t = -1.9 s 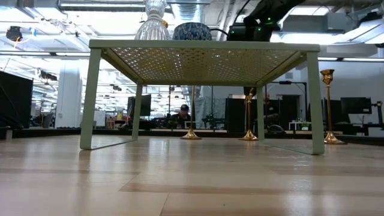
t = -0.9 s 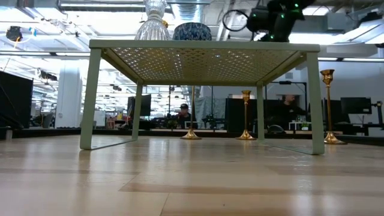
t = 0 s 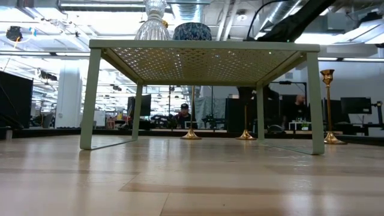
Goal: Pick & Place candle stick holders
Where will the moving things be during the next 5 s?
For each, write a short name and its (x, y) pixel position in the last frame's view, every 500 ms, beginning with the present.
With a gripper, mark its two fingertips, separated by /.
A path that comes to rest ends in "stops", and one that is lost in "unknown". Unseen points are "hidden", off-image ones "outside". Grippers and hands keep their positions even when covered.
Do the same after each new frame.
short brass candlestick holder: (246, 115) (240, 115) (236, 115) (236, 115) (236, 115) (236, 115) (235, 114) (237, 93) (242, 49) (238, 35) (235, 38)
robot's right gripper: (238, 111)/(248, 114) (239, 111)/(243, 111) (241, 106)/(241, 106) (243, 86)/(245, 86) (239, 104)/(247, 108) (230, 110)/(238, 114) (228, 115)/(232, 117) (230, 107)/(230, 107) (239, 39)/(239, 39) (230, 35)/(230, 35) (232, 44)/(232, 44)

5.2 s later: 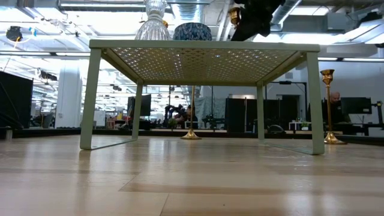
robot's right gripper: (232, 44)/(232, 44) (231, 39)/(231, 39) (231, 35)/(231, 35) (229, 45)/(230, 45) (230, 44)/(231, 46) (227, 20)/(230, 31) (237, 3)/(243, 14) (299, 26)/(316, 32) (329, 70)/(355, 69) (323, 94)/(347, 92) (318, 109)/(333, 107)

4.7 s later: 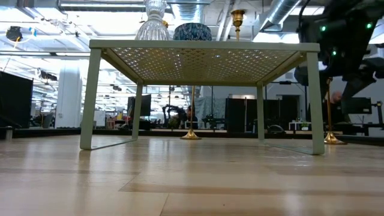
medium brass candlestick holder: (329, 107) (328, 107) (311, 76) (290, 26) (267, 10) (244, 15) (239, 18) stops
robot's right gripper: (319, 101)/(343, 99) (325, 111)/(327, 111) (315, 101)/(315, 101) (284, 26)/(284, 26) (261, 10)/(261, 10) (237, 14)/(237, 14) (236, 27)/(236, 27) (235, 30)/(235, 30) (235, 30)/(236, 32) (235, 28)/(239, 33) (239, 21)/(245, 31)

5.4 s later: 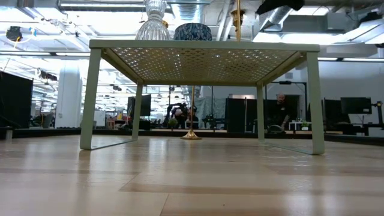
robot's left gripper: outside (155, 17)/(158, 2) (163, 58)/(162, 48) (176, 80)/(173, 73) (189, 89)/(188, 83) (200, 89)/(199, 82) (199, 84)/(199, 84) (195, 58)/(195, 58) outside outside outside
robot's right gripper: outside/(256, 14) outside outside outside outside outside outside outside (277, 5)/(290, 18) (301, 21)/(314, 28) (307, 18)/(318, 25)

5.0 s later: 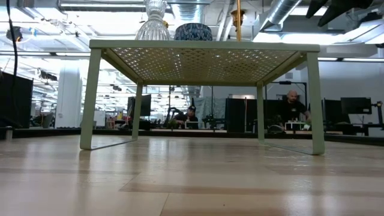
tall brass candlestick holder: hidden (233, 0) (256, 2) (249, 5) (248, 7) stops
robot's right gripper: (307, 18)/(318, 25) (308, 17)/(318, 25) (309, 17)/(319, 26) (310, 17)/(320, 26) (310, 17)/(320, 26) (310, 17)/(320, 26) (311, 17)/(321, 26) (312, 17)/(321, 26) (312, 17)/(321, 26) (313, 17)/(323, 26) (315, 14)/(324, 24)

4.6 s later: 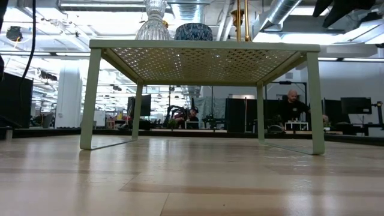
robot's left gripper: outside outside outside outside outside outside (92, 12)/(92, 11) (94, 26)/(94, 26) (97, 42)/(97, 42) (98, 45)/(98, 45) (98, 45)/(98, 44)
robot's right gripper: (314, 17)/(324, 27) (310, 10)/(318, 21) outside outside outside (313, 1)/(312, 5) (312, 17)/(311, 18) (311, 40)/(311, 40) (313, 36)/(313, 36) (311, 42)/(311, 42) (311, 42)/(311, 42)

